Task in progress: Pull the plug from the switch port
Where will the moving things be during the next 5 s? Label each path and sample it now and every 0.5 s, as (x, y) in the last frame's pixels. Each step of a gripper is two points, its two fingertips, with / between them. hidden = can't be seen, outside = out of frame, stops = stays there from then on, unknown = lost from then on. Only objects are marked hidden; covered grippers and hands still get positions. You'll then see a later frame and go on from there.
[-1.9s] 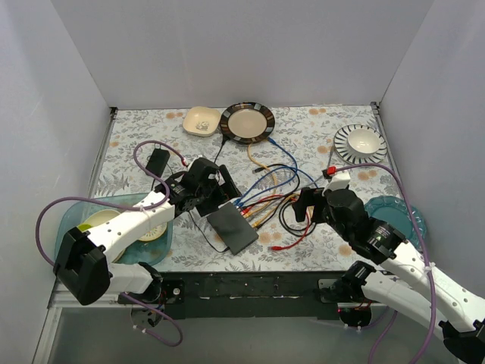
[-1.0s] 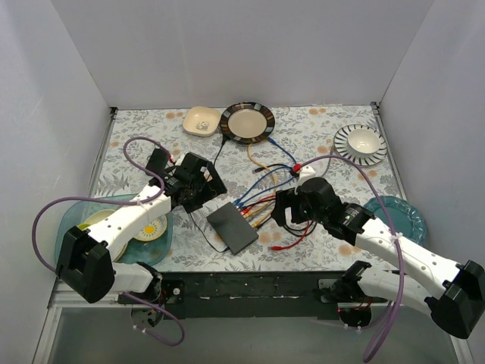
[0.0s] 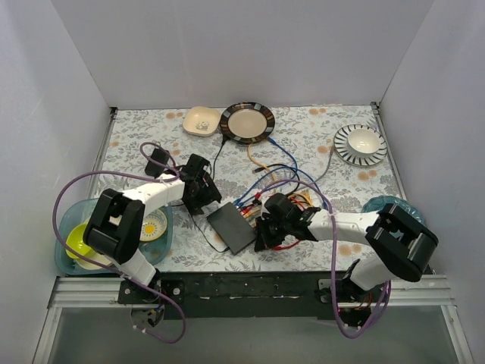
black network switch: (233, 227) (230, 219) (234, 215) (234, 215) (237, 218) (235, 212) (227, 209) stops
blue ethernet cable: (274, 170) (274, 164) (269, 156) (269, 156) (270, 156) (269, 154) stops
bundle of multicoloured ethernet cables: (286, 201) (285, 194) (286, 184) (286, 184) (287, 186) (286, 183) (282, 181) stops
thin black power cord with plug: (194, 218) (190, 211) (191, 208) (191, 208) (193, 208) (191, 205) (186, 204) stops
robot's left gripper: (204, 212)/(220, 202) (222, 198)/(230, 193) (205, 186)/(217, 176) (207, 202)/(214, 196) (220, 205)/(226, 201) (213, 203)/(219, 197) (198, 198)/(211, 185) (201, 194)/(216, 183) (222, 209)/(233, 210) (217, 227)/(225, 228) (217, 229)/(226, 231)
robot's right gripper: (255, 248)/(255, 248) (258, 218)/(258, 218) (253, 199)/(253, 199) (259, 232)/(259, 232) (256, 238)/(256, 238) (260, 222)/(260, 222) (263, 203)/(263, 203) (243, 198)/(243, 198) (238, 204)/(238, 204) (245, 213)/(245, 213) (246, 214)/(246, 214)

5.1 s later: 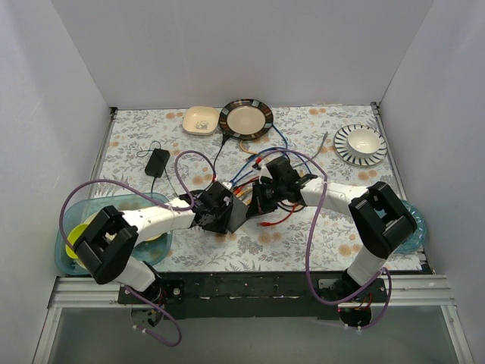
black network switch: (227, 209) (230, 208) (239, 206) (241, 206) (246, 207) (248, 208) (246, 209) (243, 210) stops
thin black power cord with plug: (186, 204) (187, 203) (192, 199) (193, 199) (196, 198) (197, 198) (197, 198) (194, 201) stops
robot's left gripper: (217, 229)/(226, 231) (227, 228)/(231, 229) (238, 228)/(241, 229) (239, 229)/(242, 229) (249, 231)/(252, 231) (249, 231)/(251, 232) (246, 231)/(249, 232) (238, 234)/(241, 234) stops
robot's right gripper: (246, 215)/(246, 215) (250, 215)/(250, 215) (251, 211)/(251, 211) (249, 214)/(256, 213) (252, 211)/(259, 210) (240, 210)/(240, 210) (237, 212)/(237, 212) (238, 212)/(238, 212) (240, 207)/(240, 207) (251, 221)/(261, 216) (254, 233)/(262, 225)

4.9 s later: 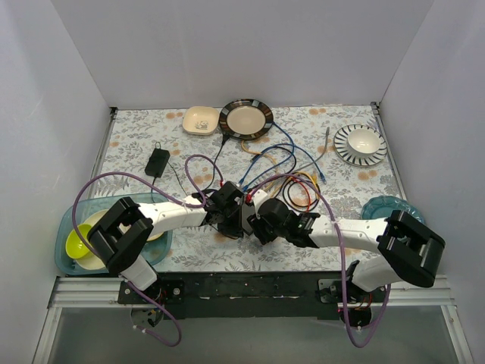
thin black power cord with plug: (192, 202) (192, 202) (192, 202) (192, 202) (192, 202) (192, 202) (192, 202) (190, 200) (183, 194) (182, 181) (186, 191)
robot's left gripper: (240, 236)/(243, 236) (240, 236)/(243, 236) (240, 237)/(243, 236) (238, 239)/(241, 239) (240, 242)/(243, 242) (241, 242)/(244, 242) (238, 241)/(241, 241) (233, 251)/(236, 251) (212, 219)/(215, 218) (189, 161)/(192, 159) (180, 158)/(197, 144)
robot's right gripper: (255, 234)/(263, 226) (247, 228)/(255, 220) (242, 228)/(248, 221) (240, 231)/(246, 225) (250, 238)/(257, 230) (243, 237)/(250, 229) (242, 231)/(247, 227) (242, 230)/(246, 226) (251, 227)/(260, 220) (249, 224)/(258, 217) (270, 222)/(280, 217)

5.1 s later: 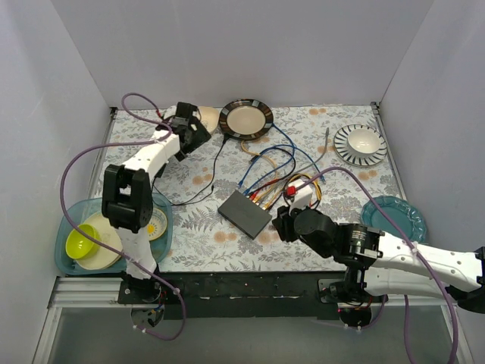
black network switch: (245, 215) (245, 215) (245, 215) (237, 216) (231, 218) (231, 218) (231, 218) (233, 215) (242, 197) (250, 179) (254, 168)
blue ethernet cable: (271, 152) (271, 152) (271, 152) (276, 157) (285, 165) (285, 165) (285, 165) (288, 172) (309, 213) (310, 227) (303, 231)
bundle of multicoloured ethernet cables: (287, 183) (287, 183) (287, 183) (288, 195) (290, 213) (290, 213) (290, 213) (289, 215) (281, 230) (271, 227) (265, 218)
robot's left gripper: (188, 156)/(206, 141) (223, 204)/(224, 203) (226, 227)/(227, 226) (225, 230)/(227, 229) (206, 202)/(208, 201) (229, 235)/(231, 235) (224, 257)/(225, 256) (237, 251)/(238, 251) (232, 226)/(233, 226) (231, 190)/(232, 190) (217, 186)/(218, 185)
robot's right gripper: (273, 220)/(280, 216) (273, 199)/(273, 199) (265, 207)/(265, 207) (256, 215)/(256, 215) (247, 193)/(247, 193) (253, 181)/(253, 181) (246, 182)/(246, 182) (253, 193)/(253, 193) (270, 202)/(270, 202) (267, 212)/(267, 212) (289, 186)/(290, 186)

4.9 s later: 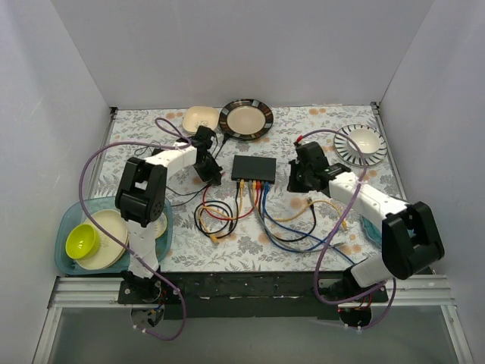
blue ethernet cable: (303, 231) (303, 231) (303, 231) (303, 231) (309, 226) (292, 205) (273, 207) (265, 211) (249, 194) (192, 131) (173, 154)
robot's left gripper: (218, 184)/(220, 183) (222, 208)/(223, 207) (230, 217)/(231, 217) (229, 217)/(230, 216) (228, 216)/(229, 215) (224, 190)/(238, 177) (240, 185)/(257, 174) (249, 170)/(262, 162) (245, 141)/(246, 140) (143, 102)/(144, 100) (127, 146)/(127, 120)
robot's right gripper: (287, 189)/(287, 189) (272, 213)/(281, 211) (275, 221)/(284, 217) (280, 226)/(282, 225) (293, 214)/(293, 214) (283, 185)/(283, 185) (265, 181)/(265, 181) (260, 190)/(260, 190) (260, 188)/(271, 185) (274, 195)/(285, 192) (276, 200)/(287, 197)

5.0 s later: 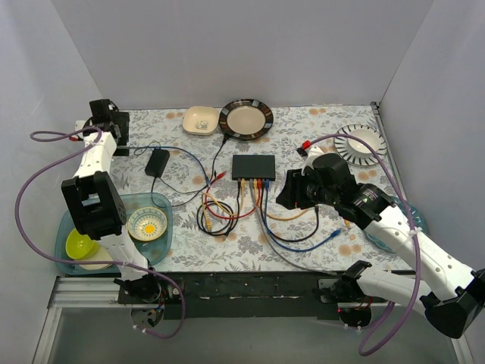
black network switch: (253, 168) (253, 168) (253, 168) (253, 168) (254, 176) (254, 193) stops
bundle of multicoloured ethernet cables: (267, 218) (267, 218) (267, 218) (267, 219) (266, 226) (266, 243) stops
robot's left gripper: (128, 148)/(128, 121) (202, 130)/(210, 116) (212, 153)/(215, 149) (227, 161)/(229, 159) (233, 178)/(234, 176) (222, 191)/(229, 183) (234, 184)/(242, 177) (256, 191)/(262, 185) (255, 197)/(260, 194) (255, 199)/(259, 196) (256, 201)/(259, 198)
robot's right gripper: (276, 200)/(287, 197) (283, 198)/(283, 198) (288, 174)/(288, 174) (276, 166)/(276, 166) (279, 178)/(279, 178) (280, 192)/(280, 192) (284, 210)/(284, 210) (272, 219)/(278, 221) (265, 211)/(269, 214) (271, 206)/(275, 210) (270, 205)/(273, 208)

